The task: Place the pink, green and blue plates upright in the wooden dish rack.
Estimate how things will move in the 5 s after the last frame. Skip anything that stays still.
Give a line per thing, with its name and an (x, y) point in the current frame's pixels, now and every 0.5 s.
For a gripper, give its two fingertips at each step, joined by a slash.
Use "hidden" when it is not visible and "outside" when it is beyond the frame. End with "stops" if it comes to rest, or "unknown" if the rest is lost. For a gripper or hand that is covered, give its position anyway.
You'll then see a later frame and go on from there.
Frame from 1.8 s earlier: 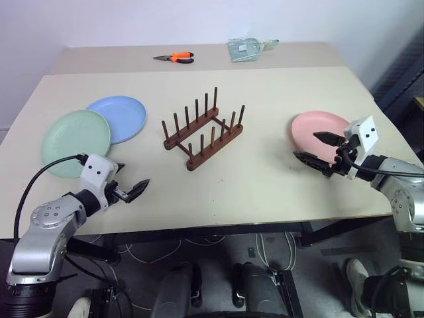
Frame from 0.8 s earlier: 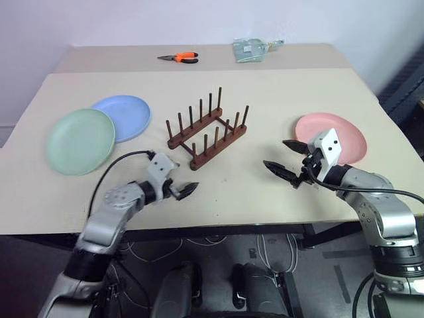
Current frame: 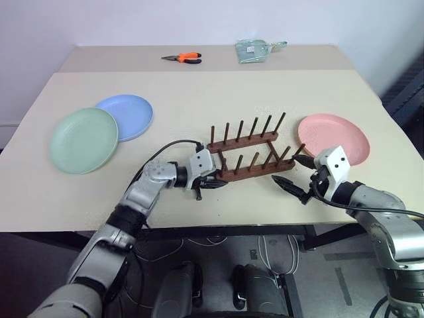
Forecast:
wooden dish rack: (252, 151) (247, 149) (251, 142) (244, 129) stops
pink plate: (334, 140) (326, 137) (329, 140) (325, 138) (335, 136) (330, 76) (308, 60) (292, 90) (285, 104) (290, 106) (290, 106)
green plate: (84, 140) (77, 144) (82, 143) (78, 145) (78, 145) (78, 145) (78, 145) (78, 145) (77, 144) (82, 142) (101, 134)
blue plate: (121, 119) (113, 121) (118, 121) (113, 123) (114, 122) (115, 122) (115, 121) (115, 121) (112, 120) (117, 119) (117, 118)
left gripper: (221, 171)/(229, 183) (199, 174)/(205, 188) (223, 170)/(230, 180) (209, 149)/(217, 157) (214, 163)/(221, 173) (206, 168)/(213, 178) (200, 167)/(207, 177) (187, 152)/(202, 165) (128, 124)/(151, 128) (94, 145)/(106, 149) (80, 156)/(83, 160)
right gripper: (291, 156)/(271, 175) (301, 172)/(290, 182) (284, 161)/(276, 165) (282, 150)/(274, 156) (311, 144)/(307, 150) (327, 71)/(327, 76) (314, 46)/(315, 50) (316, 58)/(306, 63) (322, 53)/(300, 67) (256, 113)/(245, 142) (219, 148)/(213, 185)

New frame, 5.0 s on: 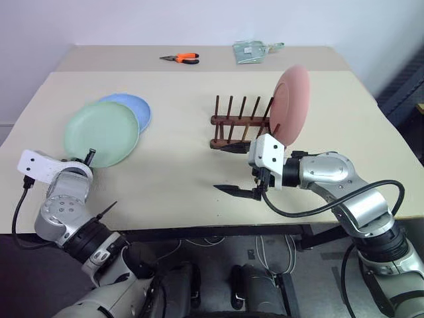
pink plate: (290, 106) (290, 106) (288, 106) (285, 104) (283, 103) (282, 101) (280, 104) stops
green plate: (101, 134) (194, 95) (209, 93) (238, 65) (253, 70) (252, 92) (250, 100) (248, 105) (252, 105) (250, 104) (248, 104)
blue plate: (117, 118) (117, 118) (115, 118) (112, 119) (111, 120) (111, 120) (111, 120) (111, 120) (120, 112) (160, 88) (184, 77)
left gripper: (80, 156)/(83, 160) (154, 101)/(157, 106) (126, 83)/(144, 74) (150, 118)/(168, 116) (179, 149)/(193, 157) (171, 148)/(185, 154) (135, 138)/(149, 139) (103, 132)/(113, 131) (103, 129)/(105, 133) (131, 100)/(132, 105) (142, 82)/(148, 83)
right gripper: (219, 148)/(213, 185) (205, 115)/(201, 154) (210, 123)/(209, 137) (233, 78)/(234, 81) (248, 62)/(248, 66) (252, 70)/(249, 77) (258, 53)/(245, 68) (250, 45)/(229, 79) (213, 93)/(201, 139) (199, 108)/(195, 145) (193, 112)/(195, 131)

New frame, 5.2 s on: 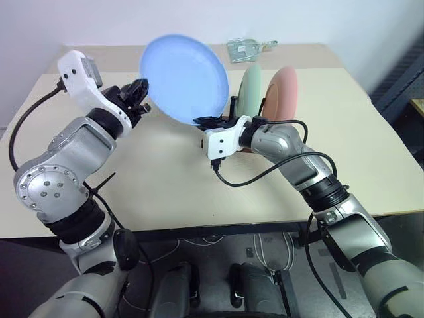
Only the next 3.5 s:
green plate: (248, 104) (250, 105) (247, 104) (249, 105) (259, 107) stops
blue plate: (184, 79) (182, 23) (207, 62) (215, 87) (215, 100) stops
left gripper: (139, 80)/(148, 79) (38, 99)/(63, 92) (127, 135)/(146, 138) (132, 138)/(150, 141) (136, 142)/(154, 146) (164, 164)/(178, 173) (198, 172)/(210, 186) (197, 172)/(209, 185)
right gripper: (193, 119)/(197, 126) (189, 68)/(180, 75) (199, 64)/(200, 68) (207, 77)/(208, 80) (243, 60)/(220, 86) (284, 129)/(278, 137) (273, 132)/(270, 135) (264, 129)/(260, 134)

